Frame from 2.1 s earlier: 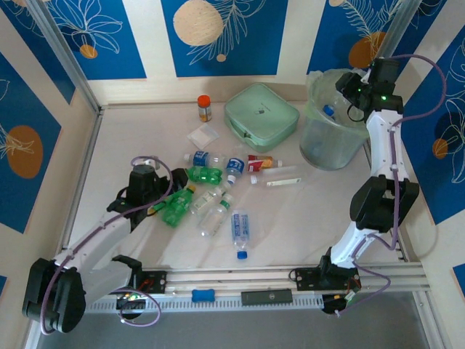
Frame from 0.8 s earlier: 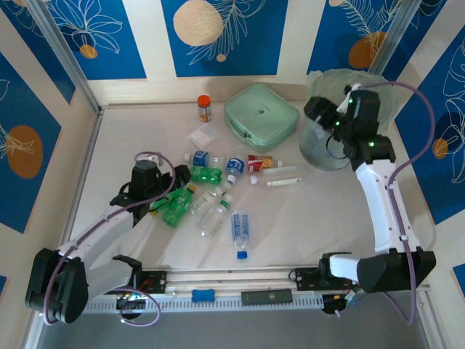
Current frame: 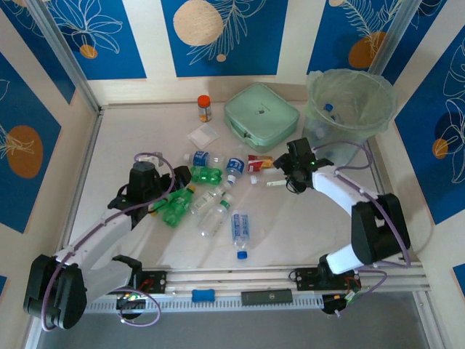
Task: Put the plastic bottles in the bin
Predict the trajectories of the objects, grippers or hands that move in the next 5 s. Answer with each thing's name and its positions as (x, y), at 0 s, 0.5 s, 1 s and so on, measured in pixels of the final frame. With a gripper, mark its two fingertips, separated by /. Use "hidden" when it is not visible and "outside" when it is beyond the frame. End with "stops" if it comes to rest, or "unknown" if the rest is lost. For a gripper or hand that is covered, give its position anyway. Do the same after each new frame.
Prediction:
clear bottle with white cap: (278, 177) (278, 178) (278, 178) (280, 181) (282, 185) (284, 186) (285, 170) (285, 154) (297, 137) (317, 120) (336, 103)
robot's left gripper: (166, 178)/(186, 170) (165, 181)/(186, 174) (165, 182)/(186, 174) (165, 181)/(185, 174) (165, 181)/(185, 174) (165, 183)/(186, 176) (165, 183)/(186, 177) (174, 185)/(195, 181) (193, 179)/(215, 178) (204, 185)/(226, 186) (205, 186)/(226, 187)
robot's right gripper: (281, 166)/(295, 182) (284, 167)/(293, 185) (284, 166)/(291, 180) (287, 171)/(292, 182) (287, 173)/(295, 187) (285, 173)/(294, 189) (287, 175)/(294, 187) (282, 156)/(294, 164) (325, 90)/(337, 98) (360, 72)/(369, 82) (346, 85)/(357, 97)

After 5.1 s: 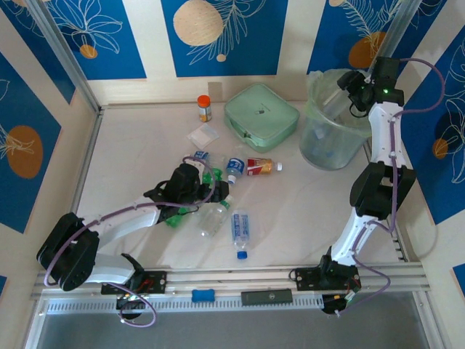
clear bottle with white cap: (340, 100) (343, 119) hidden (342, 123) stops
water bottle with blue cap: (240, 233) (240, 233) (240, 233) (240, 233) (240, 233) (239, 220) (236, 198) (234, 180) (236, 178) (237, 175) (243, 170)
robot's left gripper: (204, 186)/(226, 187) (204, 186)/(226, 187) (219, 201)/(241, 207) (227, 232)/(250, 244) (234, 236)/(257, 248) (232, 236)/(248, 244) (235, 220)/(247, 227) (229, 188)/(241, 191) (240, 180)/(248, 183) (241, 183)/(249, 186) (229, 178)/(245, 185)
robot's right gripper: (344, 83)/(356, 97) (346, 72)/(361, 88) (301, 101)/(325, 113) (274, 153)/(296, 163) (276, 155)/(298, 166) (276, 155)/(298, 166) (273, 152)/(294, 163) (259, 148)/(274, 156) (239, 156)/(252, 160) (232, 157)/(243, 160) (238, 156)/(246, 158)

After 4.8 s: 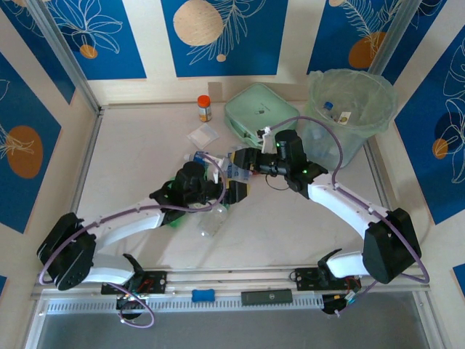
water bottle with blue cap: (238, 173) (271, 145) (318, 105) (340, 91) (338, 102) hidden hidden (336, 116) stops
robot's left gripper: (235, 181)/(249, 187) (203, 177)/(223, 179) (177, 182)/(200, 179) (178, 185)/(201, 182) (180, 186)/(203, 183) (179, 188)/(201, 185) (183, 198)/(205, 197) (191, 210)/(212, 211) (206, 216)/(226, 222) (204, 220)/(224, 228) (209, 220)/(221, 225)
robot's right gripper: (233, 157)/(241, 159) (264, 137)/(273, 141) (332, 80)/(340, 88) (350, 71)/(358, 81) (349, 80)/(358, 93) (348, 80)/(362, 99) (306, 95)/(327, 108) (259, 162)/(279, 171) (257, 165)/(278, 176) (263, 160)/(282, 173) (260, 160)/(279, 173)

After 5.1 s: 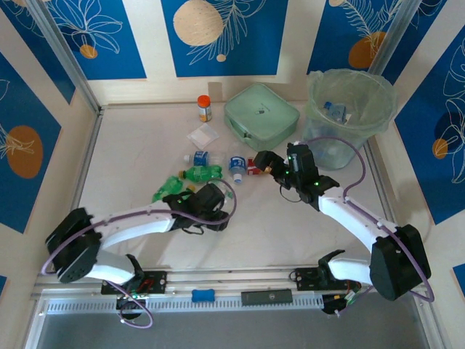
clear bottle with green neck band: (220, 209) (220, 178) (227, 175) (231, 175) (239, 172) (278, 129) (315, 90) (332, 90) (338, 91) (335, 96) (335, 99)
robot's left gripper: (212, 215)/(224, 220) (216, 188)/(227, 189) (224, 187)/(234, 189) (224, 187)/(234, 190) (216, 186)/(233, 190) (178, 187)/(200, 183) (176, 191)/(199, 186) (178, 191)/(200, 187) (176, 191)/(199, 187) (179, 191)/(201, 188) (190, 186)/(213, 185)
robot's right gripper: (258, 159)/(276, 171) (236, 161)/(250, 167) (221, 165)/(234, 168) (220, 170)/(230, 172) (231, 165)/(241, 167) (260, 129)/(272, 132) (318, 72)/(332, 78) (344, 70)/(356, 80) (334, 82)/(345, 96) (343, 74)/(359, 91) (295, 116)/(316, 128)

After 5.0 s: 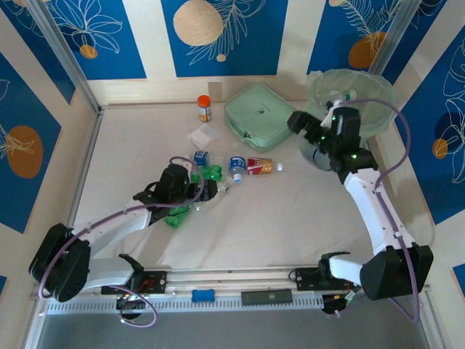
clear bottle with pale label: (211, 197) (211, 197) (214, 198) (220, 198) (219, 186) (219, 175) (223, 175) (227, 175) (240, 167) (273, 142) (323, 106)
robot's left gripper: (191, 186)/(213, 185) (197, 188)/(220, 189) (202, 196)/(224, 199) (209, 200)/(227, 205) (210, 200)/(223, 204) (212, 183)/(224, 186) (218, 181)/(229, 184) (219, 183)/(231, 187) (200, 178)/(222, 183) (182, 184)/(205, 183) (196, 190)/(218, 190)
robot's right gripper: (294, 117)/(315, 129) (267, 146)/(288, 155) (264, 144)/(284, 153) (265, 144)/(284, 154) (264, 144)/(284, 154) (245, 148)/(261, 156) (220, 157)/(235, 160) (222, 158)/(229, 159) (231, 160)/(239, 161) (275, 115)/(284, 118) (344, 81)/(353, 87)

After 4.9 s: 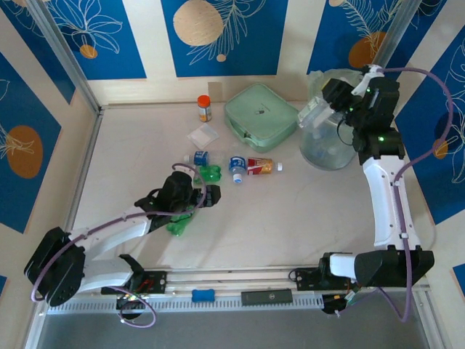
clear bottle with pale label: (321, 108) (329, 100) (337, 92) (340, 102) hidden hidden (337, 111) stops
green bottle with yellow cap: (183, 216) (183, 216) (183, 216) (183, 216) (183, 216) (183, 216) (183, 216) (184, 215) (187, 212) (195, 197) (205, 178)
robot's left gripper: (194, 190)/(216, 189) (201, 185)/(223, 185) (195, 187)/(217, 187) (193, 188)/(215, 187) (186, 185)/(209, 184) (171, 191)/(195, 188) (164, 215)/(188, 213) (171, 225)/(194, 224) (178, 225)/(192, 226) (190, 210)/(201, 210) (208, 188)/(217, 189)
robot's right gripper: (330, 84)/(340, 89) (371, 71)/(377, 81) (359, 72)/(363, 82) (354, 68)/(361, 88) (360, 74)/(371, 93) (282, 114)/(302, 125) (247, 142)/(269, 147) (239, 149)/(261, 155) (239, 149)/(260, 155) (239, 149)/(260, 156) (224, 150)/(240, 156)

